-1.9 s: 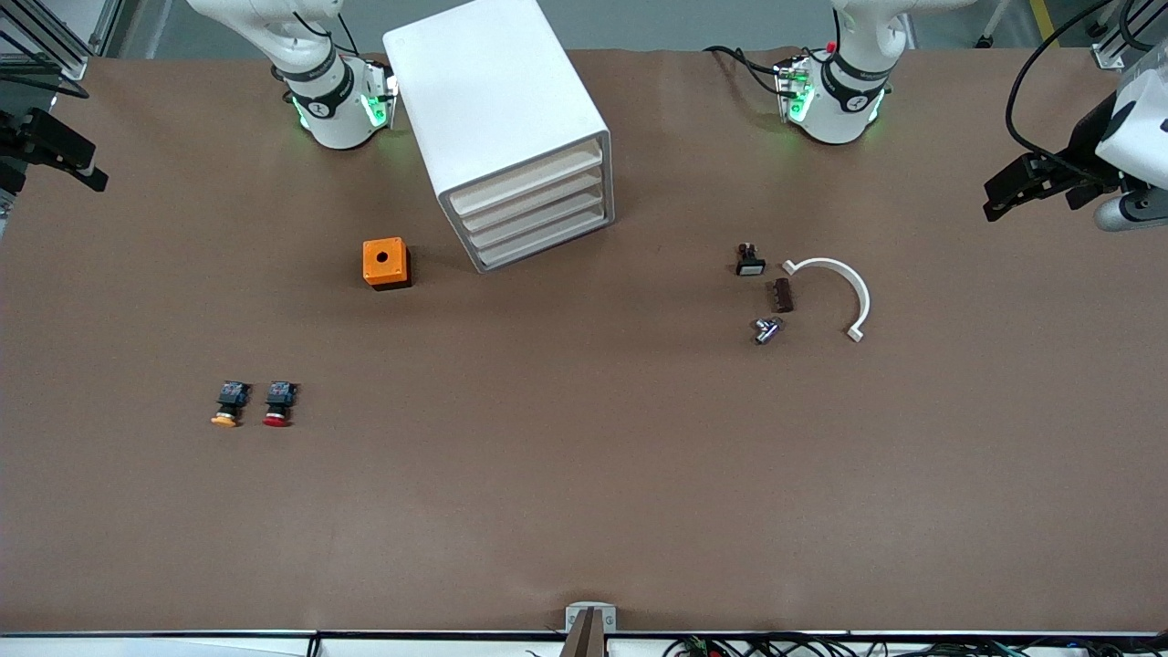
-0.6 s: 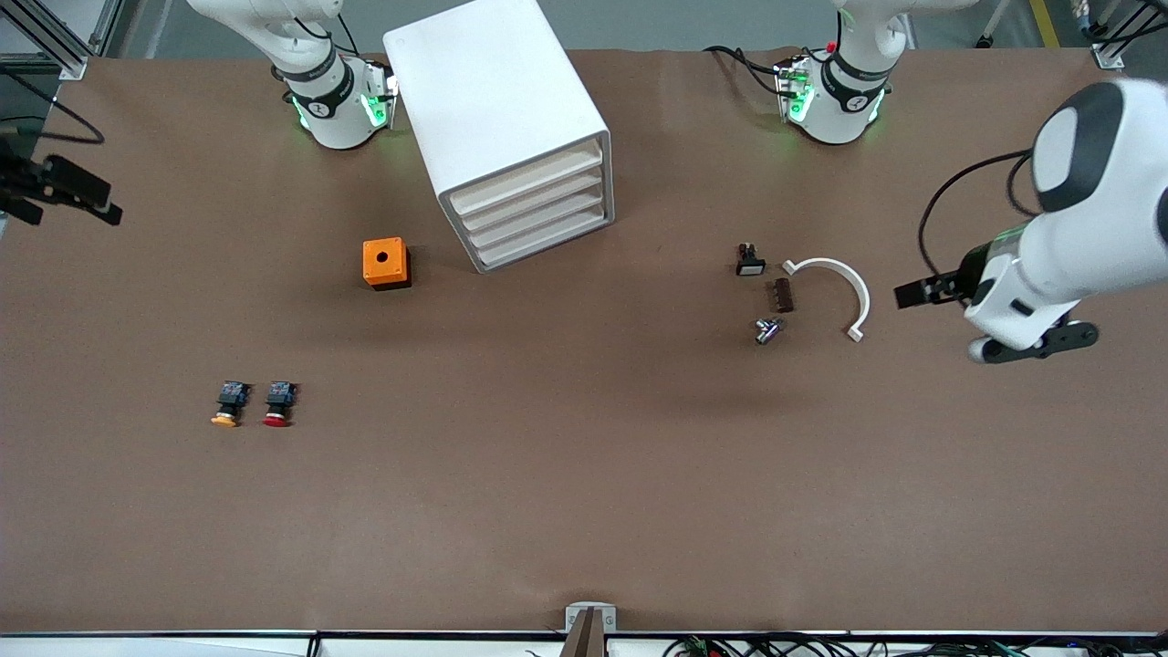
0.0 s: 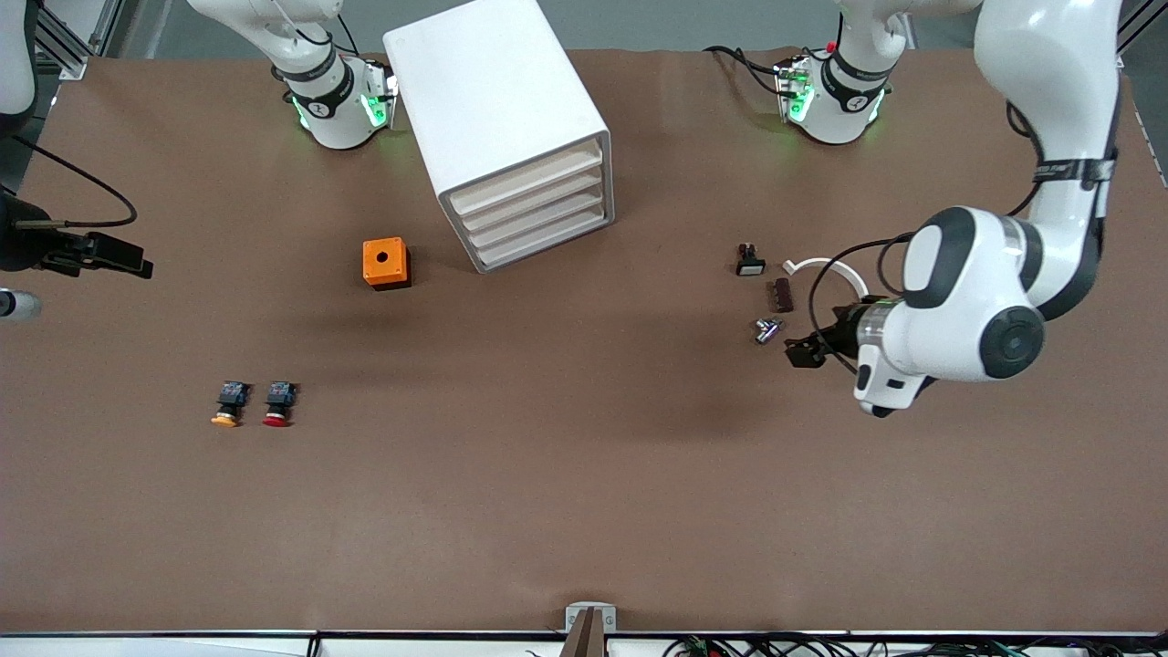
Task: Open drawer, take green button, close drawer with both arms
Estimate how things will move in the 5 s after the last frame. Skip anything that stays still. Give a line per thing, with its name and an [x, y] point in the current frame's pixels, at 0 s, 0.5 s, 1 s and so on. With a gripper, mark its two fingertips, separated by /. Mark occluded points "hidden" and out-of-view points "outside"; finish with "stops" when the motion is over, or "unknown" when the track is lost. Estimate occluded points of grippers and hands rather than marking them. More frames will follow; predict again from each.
white drawer: [522, 193] [522, 193] [522, 193] [522, 193] [522, 193] [522, 193] [522, 193] [529, 209] [546, 241] [553, 254] [555, 257]
green push button: hidden hidden hidden hidden hidden hidden hidden [568, 212] [585, 243] [595, 260] [593, 263]
robot's left gripper: [789, 343]/[832, 312] [703, 337]/[733, 296] [627, 308]/[642, 261] [584, 281]/[588, 236] [563, 249]/[554, 213] [558, 224]/[549, 198] [552, 209]/[551, 204] [561, 229]/[560, 224] [583, 270]/[581, 265] [595, 289]/[594, 282] [610, 321]/[605, 286]
robot's right gripper: [82, 270]/[148, 271] [134, 258]/[191, 279] [237, 251]/[286, 288] [269, 244]/[313, 287] [271, 243]/[314, 287] [271, 243]/[315, 287] [272, 243]/[315, 287] [321, 232]/[370, 270] [433, 222]/[478, 260] [511, 205]/[552, 244] [557, 200]/[593, 239]

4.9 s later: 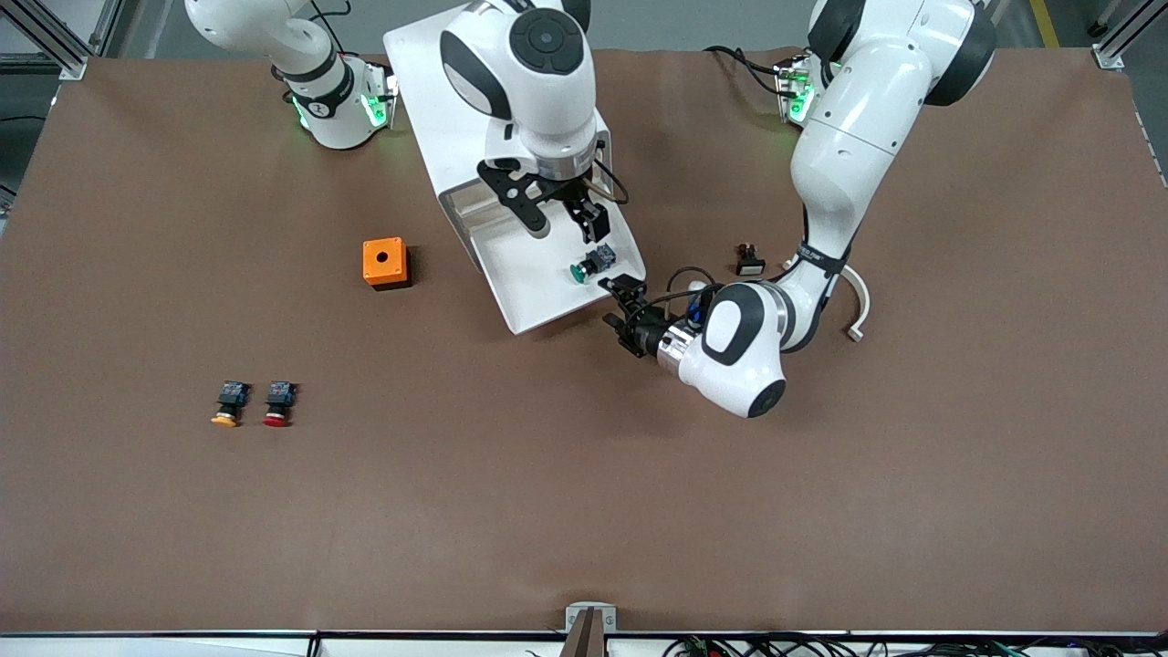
white drawer: [555, 257] [555, 257] [555, 257] [555, 257] [555, 257] [555, 257] [555, 257] [555, 257] [553, 254] [547, 244] [532, 213]
green push button: [593, 263] [593, 263] [593, 263] [593, 263] [593, 263] [593, 263] [580, 271] [468, 315] [381, 364] [319, 403] [317, 409]
robot's left gripper: [604, 312]/[600, 282] [657, 367]/[651, 323] [750, 411]/[750, 361] [799, 418]/[811, 363] [794, 410]/[837, 374] [744, 399]/[795, 377] [700, 370]/[749, 351] [622, 347]/[666, 328] [591, 322]/[635, 307] [568, 302]/[611, 285] [535, 264]/[577, 245]
robot's right gripper: [551, 199]/[588, 237] [576, 215]/[610, 252] [580, 228]/[612, 264] [585, 235]/[617, 269] [584, 239]/[615, 273] [591, 250]/[606, 268] [581, 261]/[595, 277] [469, 288]/[490, 302] [356, 351]/[379, 359] [311, 390]/[334, 395] [312, 396]/[334, 399]

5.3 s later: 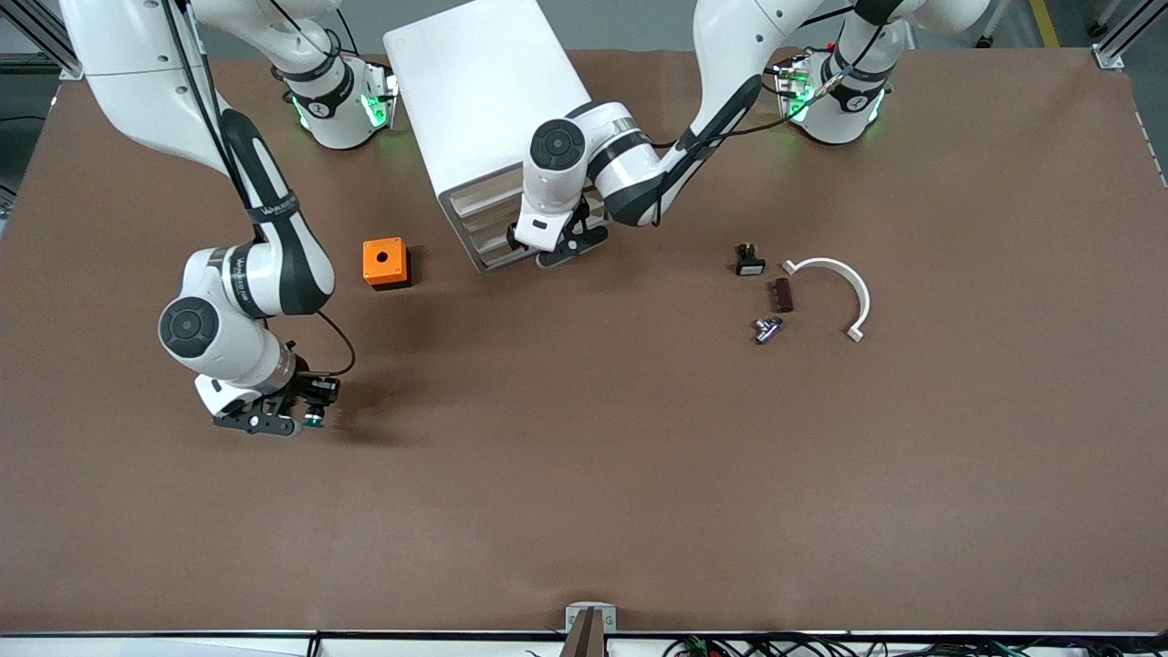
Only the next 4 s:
robot's left gripper: [523, 244]/[564, 225] [528, 255]/[567, 232] [615, 350]/[651, 316] [731, 403]/[770, 365] [862, 377]/[915, 347] [976, 294]/[1046, 280] [982, 225]/[1056, 213] stops
robot's right gripper: [309, 395]/[330, 397] [297, 390]/[337, 396] [276, 383]/[326, 389] [205, 335]/[262, 339] [106, 255]/[175, 256] [36, 247]/[111, 250] [35, 231]/[112, 233] [22, 169]/[99, 172] [32, 169]/[108, 172]

